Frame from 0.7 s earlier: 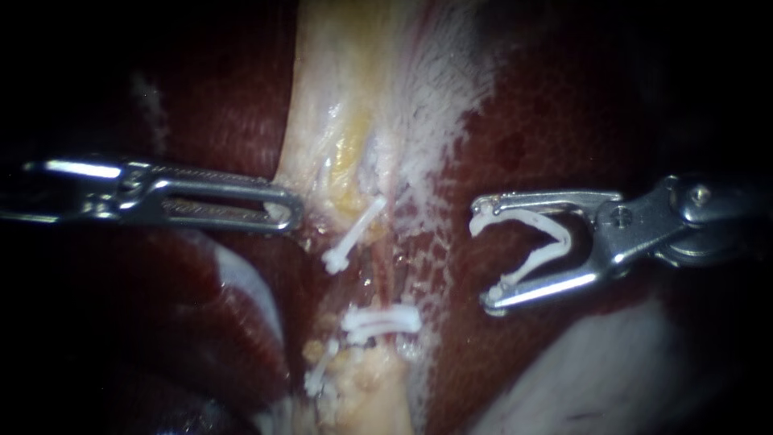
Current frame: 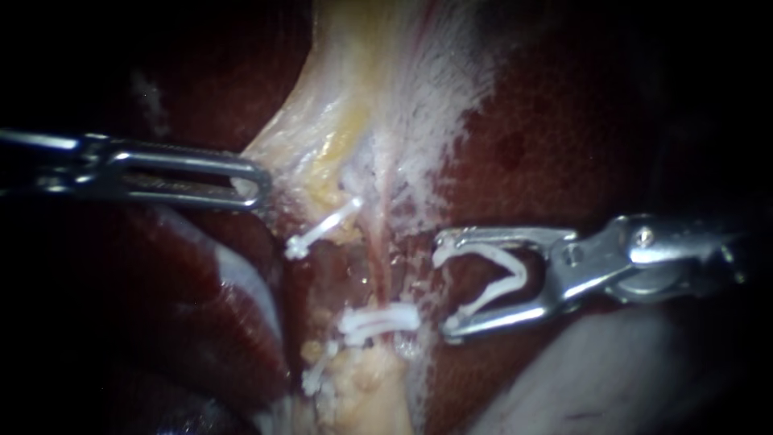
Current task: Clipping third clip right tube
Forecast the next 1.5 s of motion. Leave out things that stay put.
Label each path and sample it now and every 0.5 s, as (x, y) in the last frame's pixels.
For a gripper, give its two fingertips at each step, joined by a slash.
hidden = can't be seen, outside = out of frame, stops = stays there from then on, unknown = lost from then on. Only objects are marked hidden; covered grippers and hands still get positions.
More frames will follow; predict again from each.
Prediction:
white surgical clip: (483, 280) (438, 289) (398, 293) (373, 302)
pale yellowish gallbladder: (335, 126) (321, 130) stops
left gripper: (268, 181)/(267, 196) (248, 202)/(246, 215) stops
right gripper: (437, 237)/(447, 335) (399, 250)/(402, 336) (364, 255)/(361, 340) (340, 265)/(335, 349)

